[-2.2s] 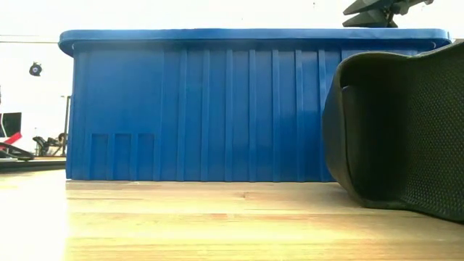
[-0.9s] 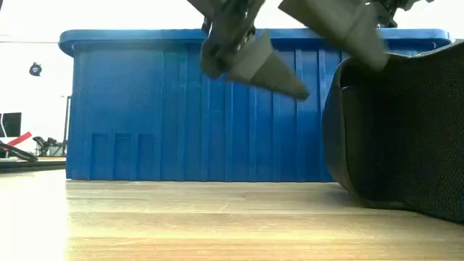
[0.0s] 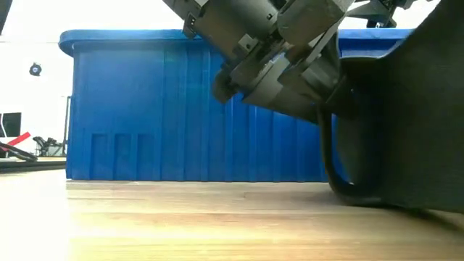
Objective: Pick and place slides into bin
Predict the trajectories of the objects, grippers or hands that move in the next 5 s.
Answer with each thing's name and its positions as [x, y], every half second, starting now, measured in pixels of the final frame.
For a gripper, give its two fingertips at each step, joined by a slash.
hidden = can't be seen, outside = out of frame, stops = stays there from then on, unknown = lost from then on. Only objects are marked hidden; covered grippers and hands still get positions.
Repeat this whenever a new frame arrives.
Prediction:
dark olive slide sandal: [412, 120] [308, 62] hidden [246, 20] hidden hidden hidden hidden hidden hidden hidden
robot's left gripper: [330, 85]/[356, 76] [304, 18]/[304, 18] outside outside [243, 73]/[243, 73] [242, 102]/[242, 102] [242, 113]/[244, 117] [251, 110]/[262, 119] [291, 95]/[292, 99] [280, 111]/[280, 111] [265, 123]/[265, 123]
robot's right gripper: [349, 2]/[346, 12] outside/[344, 6] outside/[343, 5] outside outside outside stops

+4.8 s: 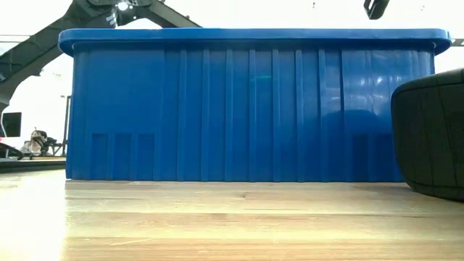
black slide sandal: [436, 135] [436, 135] [436, 135] [436, 135] [436, 135] [436, 135] [436, 135] [436, 135] [436, 135] [436, 135] [420, 130]
robot's left gripper: [271, 122]/[271, 122] [257, 122]/[257, 122] [278, 98]/[278, 98] [308, 7]/outside outside outside outside outside outside outside outside

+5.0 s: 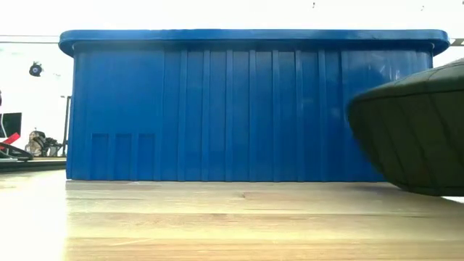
black slide sandal: [420, 130] [406, 88] hidden hidden hidden hidden hidden hidden hidden hidden hidden

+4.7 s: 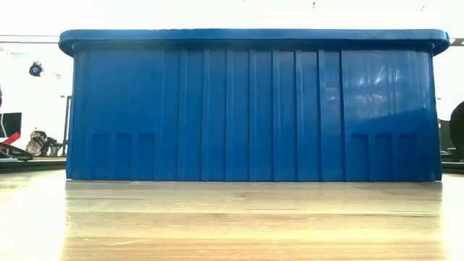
robot's right gripper: outside outside [271, 30]/[272, 30] [264, 89]/[264, 88] [249, 111]/[249, 111] [249, 114]/[249, 114] [247, 121]/[251, 114] [239, 97]/[244, 91] outside/[246, 2] outside outside

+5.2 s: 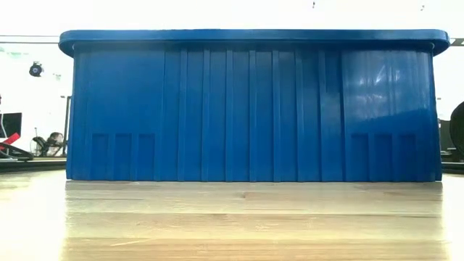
black slide sandal: [459, 130] [460, 131] [460, 133] [460, 135] [450, 120] [407, 49] hidden hidden hidden [261, 9] [276, 20]
robot's right gripper: outside outside outside outside outside outside outside outside outside outside [271, 13]/[271, 13]

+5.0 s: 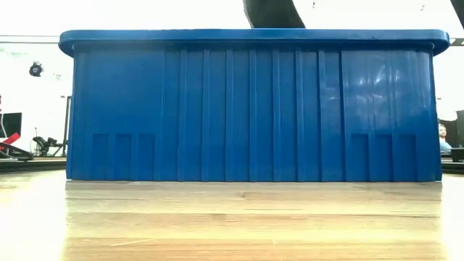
black slide sandal: [276, 20] [232, 30] [236, 44] [241, 58] hidden hidden hidden hidden hidden hidden hidden
robot's right gripper: [271, 13]/[271, 13] [237, 26]/[237, 26] [215, 37]/[215, 37] [254, 44]/[254, 44] [291, 75]/[291, 75] [300, 106]/[300, 106] [287, 122]/[287, 122] [286, 131]/[285, 127] [285, 104]/[286, 101] outside/[274, 7] outside

